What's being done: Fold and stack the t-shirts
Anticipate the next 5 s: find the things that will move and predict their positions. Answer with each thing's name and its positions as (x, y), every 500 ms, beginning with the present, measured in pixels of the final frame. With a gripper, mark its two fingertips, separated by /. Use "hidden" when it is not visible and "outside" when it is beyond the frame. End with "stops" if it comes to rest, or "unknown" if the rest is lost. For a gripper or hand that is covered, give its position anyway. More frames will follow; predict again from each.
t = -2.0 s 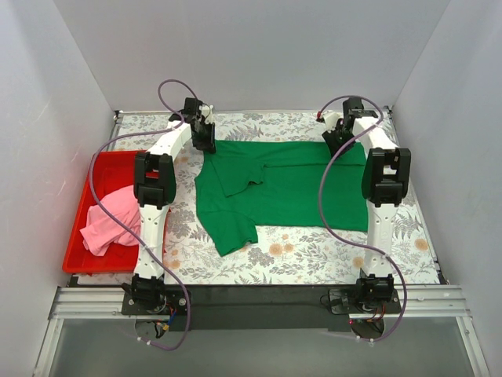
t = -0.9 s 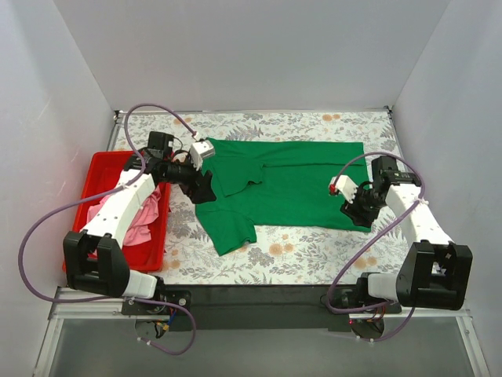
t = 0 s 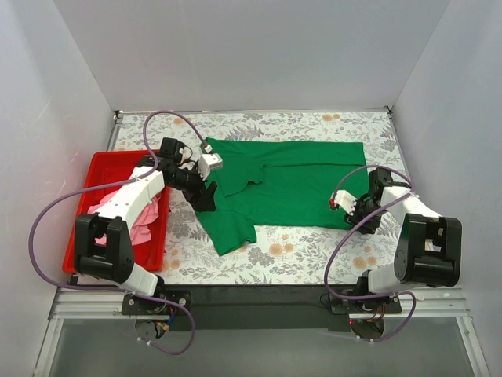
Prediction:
green t-shirt: (280, 188) (280, 188) (280, 188) (280, 188) (280, 191) (280, 192) (283, 185) (285, 178) stops
robot's left gripper: (207, 195)/(216, 209) (213, 222)/(216, 230) (211, 217)/(214, 225) (211, 225)/(211, 227) (206, 235)/(206, 237) (210, 215)/(210, 216) (213, 192)/(214, 193) (214, 181)/(214, 182) (211, 182)/(212, 183) (214, 176)/(214, 177) (213, 172)/(213, 173)
robot's right gripper: (362, 233)/(364, 225) (364, 227)/(364, 227) (365, 227)/(365, 227) (365, 227)/(365, 227) (370, 230)/(370, 230) (374, 214)/(374, 214) (375, 196)/(375, 196) (375, 183)/(375, 183) (369, 171)/(369, 171) (366, 169)/(366, 169) (362, 168)/(362, 168)

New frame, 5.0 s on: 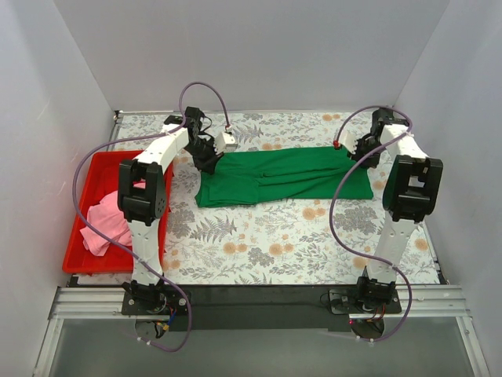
robot's left gripper: (213, 173)/(213, 174) (212, 169)/(214, 173) (198, 179)/(207, 183) (199, 191)/(210, 193) (199, 192)/(209, 194) (199, 193)/(209, 194) (199, 196)/(208, 197) (203, 198)/(204, 198) (197, 194)/(198, 194) (197, 200)/(200, 201) (206, 192)/(212, 192)
robot's right gripper: (363, 168)/(363, 168) (359, 169)/(361, 163) (371, 178)/(379, 173) (363, 188)/(372, 187) (362, 188)/(369, 188) (366, 188)/(366, 188) (366, 191)/(366, 191) (367, 192)/(367, 192) (377, 197)/(377, 197) (372, 209)/(379, 207) (347, 180)/(353, 177)

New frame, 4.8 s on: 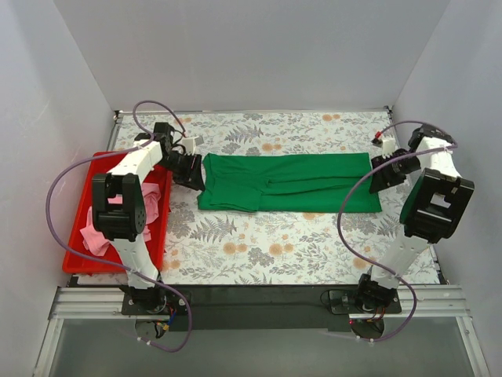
robot's left gripper: (199, 189)/(205, 190) (210, 203)/(217, 202) (208, 206)/(215, 204) (209, 206)/(216, 204) (210, 206)/(216, 205) (214, 206)/(216, 205) (215, 198)/(216, 198) (222, 166)/(222, 166) (224, 167)/(224, 167) (218, 181)/(219, 181) (214, 188)/(219, 187)
robot's right gripper: (369, 192)/(376, 189) (286, 186)/(291, 183) (247, 203)/(255, 202) (252, 213)/(261, 212) (252, 211)/(259, 211) (254, 211)/(256, 211) (253, 206)/(253, 206) (260, 183)/(260, 183) (262, 180)/(262, 180) (263, 188)/(263, 188) (262, 193)/(267, 193)

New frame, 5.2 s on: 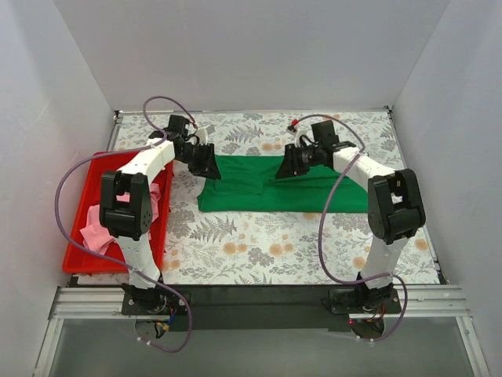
green t-shirt: (289, 183) (289, 183) (289, 180) (279, 190) (276, 196) (272, 202) (275, 197) stops
robot's left gripper: (217, 179)/(222, 178) (232, 197)/(237, 198) (226, 179)/(231, 180) (223, 150)/(228, 150) (229, 162)/(234, 163) (233, 169)/(238, 170) (250, 156)/(254, 156) (250, 145)/(258, 147) (247, 166)/(253, 167) (245, 182)/(251, 183) (237, 201)/(243, 212)
robot's right gripper: (276, 176)/(280, 175) (337, 166)/(341, 165) (341, 180)/(343, 180) (300, 225)/(301, 224) (308, 215)/(308, 215) (285, 249)/(286, 249) (274, 218)/(275, 216) (291, 206)/(291, 205) (284, 234)/(284, 234) (274, 228)/(274, 228) (299, 229)/(300, 213)

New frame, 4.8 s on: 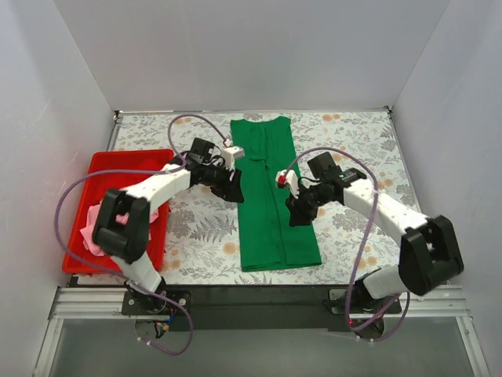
green t-shirt: (274, 195) (274, 195) (274, 195) (274, 195) (274, 195) (273, 195) (271, 190) (269, 183) (268, 173) (266, 169) (266, 167)
robot's left gripper: (237, 196)/(244, 201) (248, 253)/(249, 270) (255, 254)/(256, 269) (256, 257)/(256, 269) (255, 260)/(255, 274) (257, 264)/(257, 266) (252, 261)/(252, 262) (251, 209)/(252, 210) (249, 173)/(249, 175) (246, 165)/(247, 166) (243, 155)/(245, 161)
robot's right gripper: (289, 225)/(291, 216) (305, 257)/(301, 245) (309, 272)/(304, 262) (302, 262)/(302, 262) (301, 261)/(301, 261) (302, 261)/(302, 261) (294, 261)/(294, 261) (292, 220)/(292, 220) (288, 184)/(288, 184) (285, 172)/(285, 172) (285, 167)/(284, 159)

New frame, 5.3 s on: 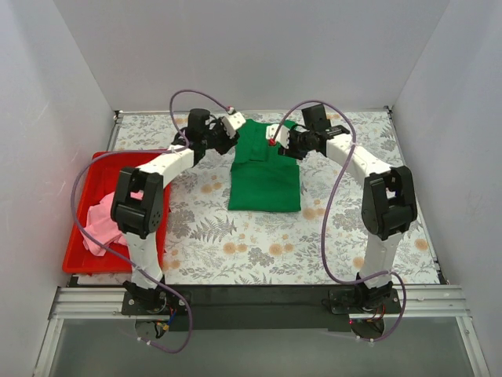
green t-shirt: (266, 167) (266, 167) (266, 167) (266, 167) (266, 167) (266, 167) (266, 166) (265, 173) (264, 197) (263, 204) (262, 192)
robot's left gripper: (234, 137)/(238, 143) (238, 186)/(244, 187) (237, 206)/(242, 203) (229, 180)/(235, 186) (232, 203)/(235, 217) (237, 203)/(238, 213) (238, 206)/(238, 208) (238, 188)/(238, 190) (230, 222)/(230, 224) (234, 172)/(234, 174) (240, 166)/(241, 167)
robot's right gripper: (285, 155)/(286, 146) (279, 191)/(280, 189) (289, 211)/(289, 211) (299, 191)/(302, 185) (290, 212)/(290, 201) (292, 216)/(292, 209) (293, 211)/(293, 211) (294, 191)/(294, 191) (297, 229)/(297, 229) (294, 186)/(294, 186) (293, 177)/(293, 177)

